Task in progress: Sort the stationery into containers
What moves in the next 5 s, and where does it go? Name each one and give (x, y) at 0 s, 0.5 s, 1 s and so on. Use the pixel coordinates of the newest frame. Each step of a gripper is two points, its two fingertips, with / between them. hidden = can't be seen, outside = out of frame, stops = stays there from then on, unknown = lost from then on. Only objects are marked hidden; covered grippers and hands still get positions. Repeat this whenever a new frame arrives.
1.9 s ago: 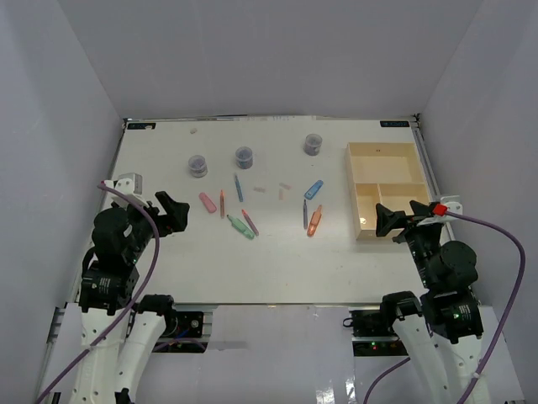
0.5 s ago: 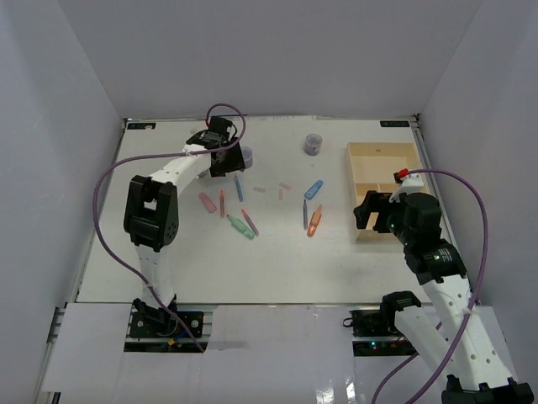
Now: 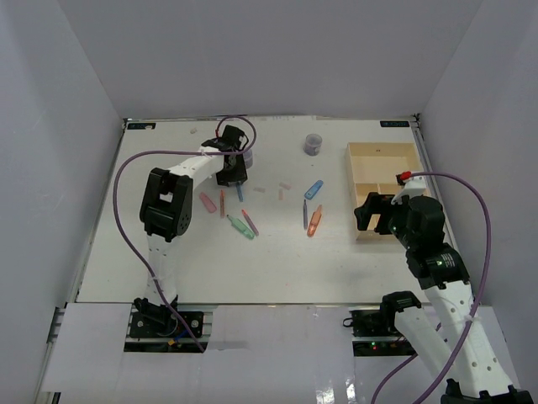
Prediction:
blue pen: (238, 187) (237, 187) (241, 184) (250, 191) (252, 193) (253, 193) (259, 191) (320, 188) (389, 199) (391, 212) (393, 214)
robot's left gripper: (227, 184)/(241, 181) (234, 180)/(237, 180) (239, 177)/(241, 176) (255, 169)/(256, 169) (254, 178)/(255, 178) (254, 180)/(255, 180) (251, 179)/(258, 181) (232, 169)/(252, 171) (206, 171)/(233, 172) (204, 174)/(230, 175) (205, 175)/(231, 176)
robot's right gripper: (355, 210)/(384, 210) (355, 211)/(383, 210) (345, 213)/(372, 210) (299, 212)/(319, 203) (251, 203)/(266, 193) (244, 194)/(251, 190) (250, 192)/(252, 191) (312, 185)/(314, 185) (391, 195)/(393, 195) (391, 205)/(399, 205) (380, 193)/(408, 193)

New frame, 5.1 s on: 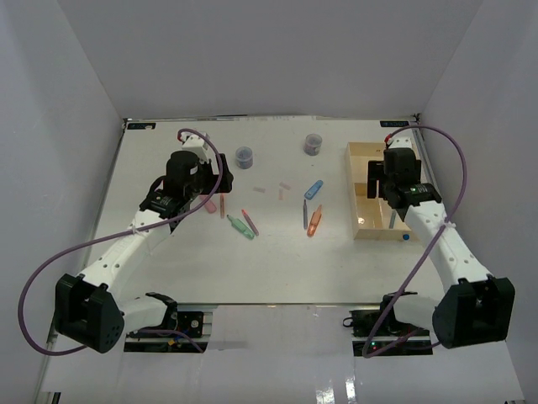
blue pen: (393, 215) hidden hidden hidden hidden (383, 209) stops
purple pen: (305, 214) (305, 214) (305, 214) (305, 214) hidden (282, 193) (280, 193) (278, 193) (275, 196) (271, 197) (270, 197)
robot's left gripper: (205, 176)/(231, 176) (204, 177)/(231, 176) (205, 178)/(231, 177) (205, 178)/(231, 177) (206, 178)/(232, 177) (221, 179)/(245, 178) (254, 182)/(270, 185) (268, 187)/(282, 191) (273, 189)/(283, 194) (276, 190)/(284, 195) (278, 192)/(283, 197)
robot's right gripper: (376, 189)/(404, 189) (308, 200)/(330, 196) (300, 213)/(311, 212) (301, 218)/(308, 217) (304, 219)/(306, 219) (293, 206)/(295, 206) (277, 199)/(279, 198) (277, 199)/(278, 198) (274, 203)/(275, 202) (269, 203)/(270, 202) (268, 204)/(269, 203)

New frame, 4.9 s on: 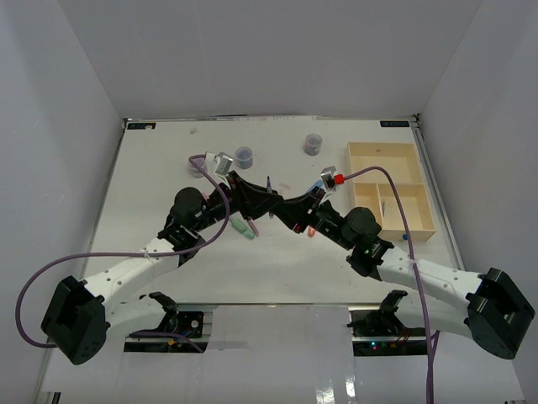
purple pen: (270, 197) (269, 198) (268, 202) (236, 184) (215, 180) (211, 183) (210, 183) (210, 183) (218, 185) (227, 192) (231, 195)
translucent purple pen cap: hidden hidden hidden hidden hidden hidden hidden hidden hidden (268, 145) (253, 151)
robot's left gripper: (278, 192)/(283, 197) (279, 194)/(280, 195) (278, 198)/(279, 199) (247, 174)/(249, 175) (220, 180)/(222, 181) (215, 179)/(218, 180) (215, 179)/(217, 180) (215, 179)/(218, 180) (222, 182)/(225, 183) (237, 187)/(238, 189) (240, 192)/(242, 194)
robot's right gripper: (268, 204)/(269, 203) (267, 204)/(268, 203) (266, 211)/(275, 202) (273, 220)/(292, 206) (259, 192)/(277, 175) (255, 196)/(264, 180) (254, 196)/(260, 184) (255, 193)/(258, 188) (257, 189)/(258, 188) (267, 146)/(269, 144) (248, 155)/(249, 153)

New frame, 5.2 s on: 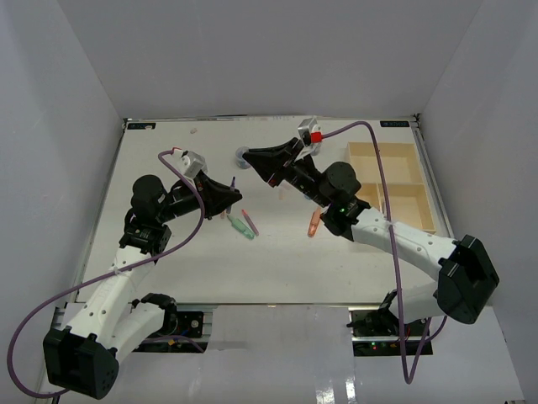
translucent purple pen cap: (244, 154) (234, 161) (232, 165) (232, 168) (232, 170) (233, 170) (235, 169) (237, 169) (239, 170) hidden hidden
robot's left gripper: (240, 192)/(242, 194) (240, 192)/(242, 194) (240, 192)/(242, 194) (241, 193)/(242, 195) (241, 193)/(242, 195) (242, 189)/(243, 191) (244, 185)/(245, 187) (244, 180)/(246, 182) (245, 182)/(246, 184) (250, 193)/(251, 195) (250, 194)/(251, 197)
robot's right gripper: (244, 153)/(246, 151) (233, 161)/(234, 159) (230, 164)/(231, 162) (230, 167)/(231, 166) (231, 169)/(232, 168) (231, 169)/(232, 168) (232, 167)/(233, 165) (232, 176)/(236, 166) (248, 182)/(262, 160) (239, 165)/(259, 143) (231, 172)/(248, 156)

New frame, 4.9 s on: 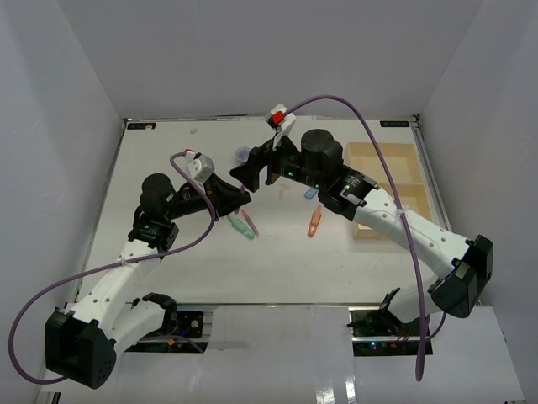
robot's right gripper: (230, 171)/(250, 154) (228, 174)/(241, 162) (228, 173)/(234, 167) (229, 172)/(231, 170) (228, 172)/(229, 171) (227, 173)/(229, 171) (229, 171)/(231, 169) (230, 169)/(232, 167) (230, 169)/(232, 167) (233, 175)/(234, 173) (231, 176)/(233, 174)

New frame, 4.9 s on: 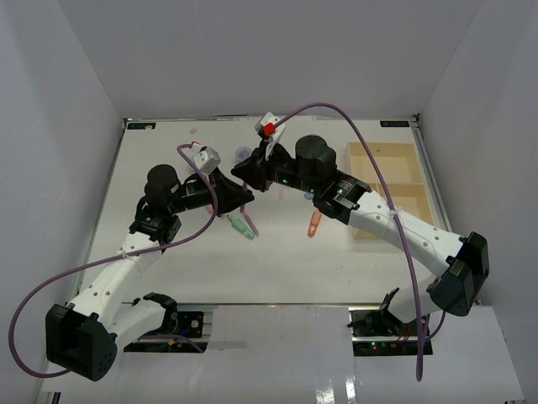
purple pen: (244, 193) (243, 194) (243, 195) (242, 196) (243, 198) (247, 201) (262, 205) (316, 203) (392, 198) (390, 209) hidden
robot's left gripper: (252, 190)/(253, 192) (251, 191)/(252, 194) (250, 192)/(251, 194) (251, 192)/(252, 194) (251, 197)/(252, 199) (252, 197)/(253, 200) (248, 186)/(253, 198) (238, 176)/(254, 193) (222, 175)/(244, 182) stops
robot's right gripper: (231, 176)/(233, 174) (230, 179)/(232, 176) (232, 180)/(233, 178) (233, 178)/(235, 176) (234, 182)/(235, 180) (235, 182)/(236, 180) (247, 192)/(249, 191) (321, 174)/(324, 173) (393, 176)/(396, 177) (389, 198)/(395, 198) (378, 189)/(403, 189)

